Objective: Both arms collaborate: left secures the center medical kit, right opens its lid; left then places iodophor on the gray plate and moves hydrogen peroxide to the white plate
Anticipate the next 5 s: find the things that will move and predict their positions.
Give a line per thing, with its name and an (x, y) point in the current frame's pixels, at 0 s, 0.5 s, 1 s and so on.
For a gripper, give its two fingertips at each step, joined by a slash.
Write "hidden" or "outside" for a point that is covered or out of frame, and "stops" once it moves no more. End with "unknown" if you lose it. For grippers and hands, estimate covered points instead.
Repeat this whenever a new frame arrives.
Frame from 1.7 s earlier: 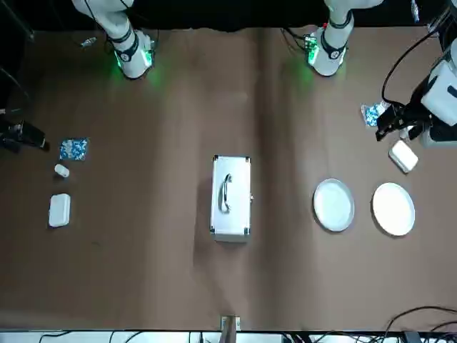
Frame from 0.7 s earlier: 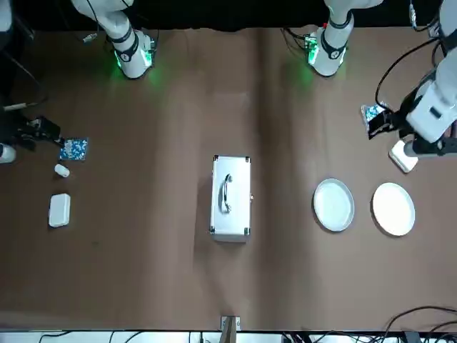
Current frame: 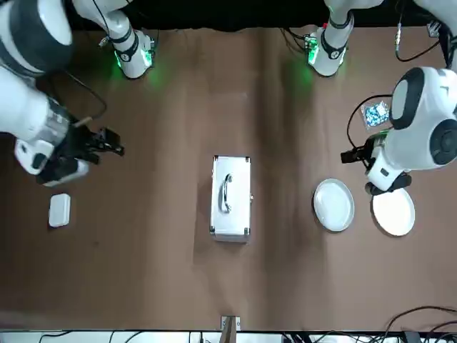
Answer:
left gripper: (124, 149)/(123, 154) (160, 158)/(159, 163) (196, 166)/(195, 172) (225, 174)/(225, 180) (228, 177)/(227, 183) (229, 178)/(227, 185) (229, 179)/(228, 186) stops
right gripper: (341, 155)/(343, 162) (324, 164)/(325, 172) (307, 173)/(308, 182) (289, 181)/(290, 191) (273, 188)/(274, 198) (264, 190)/(265, 200) (256, 191)/(257, 201) (253, 192)/(254, 202) stops

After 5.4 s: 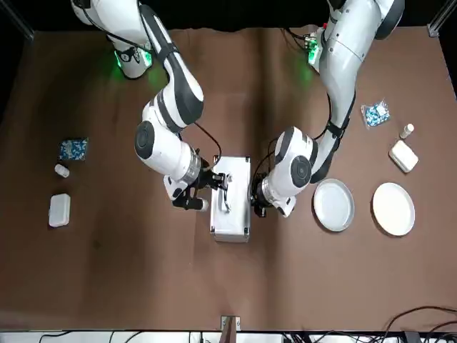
left gripper: (228, 182)/(227, 189) (228, 181)/(228, 187) (229, 180)/(228, 186) (230, 178)/(229, 184) (232, 177)/(230, 182) (232, 177)/(231, 182) (232, 177)/(231, 182) (232, 179)/(230, 184) (230, 180)/(229, 185) (225, 178)/(224, 183) (215, 175)/(215, 180)

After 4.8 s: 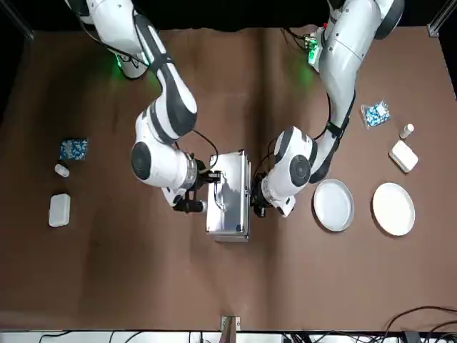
silver medical kit case: (228, 197) (226, 195) (225, 195) (218, 194) stops
left gripper: (220, 176)/(219, 181) (209, 174)/(208, 179) (197, 177)/(197, 182) (189, 180)/(189, 185) (190, 195)/(190, 200) (189, 197)/(189, 203) (183, 200)/(183, 205) (165, 208)/(165, 213) (123, 194)/(122, 199) (81, 175)/(80, 180) (50, 156)/(48, 161)
right gripper: (251, 194)/(251, 203) (251, 194)/(251, 203) (251, 194)/(251, 203) (251, 194)/(251, 203) (251, 194)/(251, 203) (251, 194)/(252, 203) (253, 193)/(254, 202) (260, 188)/(261, 198) (255, 182)/(256, 195) (247, 175)/(248, 191) (238, 168)/(239, 188)

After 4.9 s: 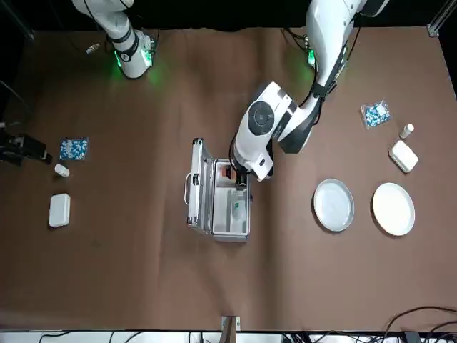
brown iodophor bottle with orange cap: (233, 173) hidden hidden hidden hidden hidden hidden hidden (232, 178) (240, 184) (258, 188)
left gripper: (52, 157)/(50, 162) (44, 153)/(42, 158) (38, 149)/(35, 154) (39, 145)/(36, 150) (40, 141)/(38, 146) (46, 142)/(44, 147) (47, 142)/(45, 147) (47, 142)/(45, 147) (49, 141)/(47, 146) stops
right gripper: (239, 169)/(240, 188) (235, 167)/(235, 187) (231, 166)/(231, 186) (231, 167)/(230, 186) (230, 167)/(230, 186) (229, 166)/(228, 184) (229, 167)/(228, 183) (229, 168)/(228, 183) (227, 172)/(227, 186) (235, 178)/(234, 192) (253, 182)/(252, 196)

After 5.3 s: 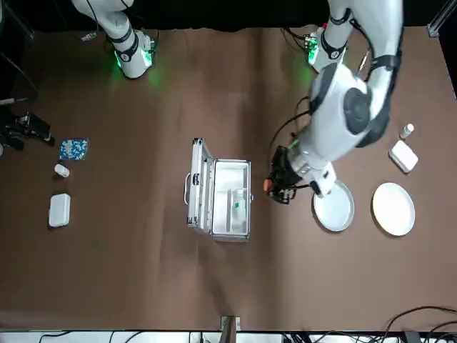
brown iodophor bottle with orange cap: (276, 188) (307, 188) (325, 187) (338, 187) (344, 192) (344, 195) (343, 197) (340, 198) (336, 197) stops
left gripper: (55, 141)/(53, 146) (46, 141)/(44, 146) (46, 142)/(44, 147) (47, 142)/(45, 147) stops
right gripper: (273, 180)/(271, 194) (306, 181)/(304, 195) (327, 180)/(324, 194) (339, 179)/(336, 194) (345, 183)/(343, 197) (346, 186)/(343, 200) (345, 188)/(341, 201) (341, 189)/(338, 201) (338, 189)/(334, 201) (337, 188)/(333, 200) (340, 183)/(335, 201)

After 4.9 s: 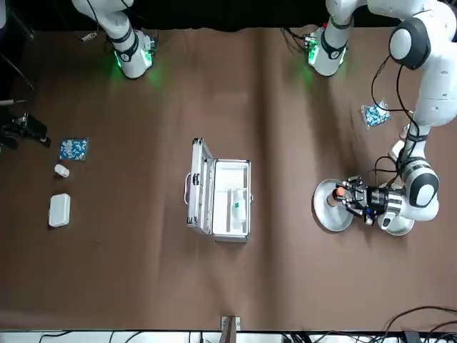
right gripper: (339, 184)/(334, 200) (344, 182)/(342, 208) (348, 180)/(343, 206) (338, 174)/(329, 202) (323, 169)/(310, 193) (293, 173)/(285, 190) (261, 178)/(260, 188) (238, 182)/(239, 191) (230, 186)/(239, 193) (229, 189)/(242, 195) (230, 193)/(244, 197)

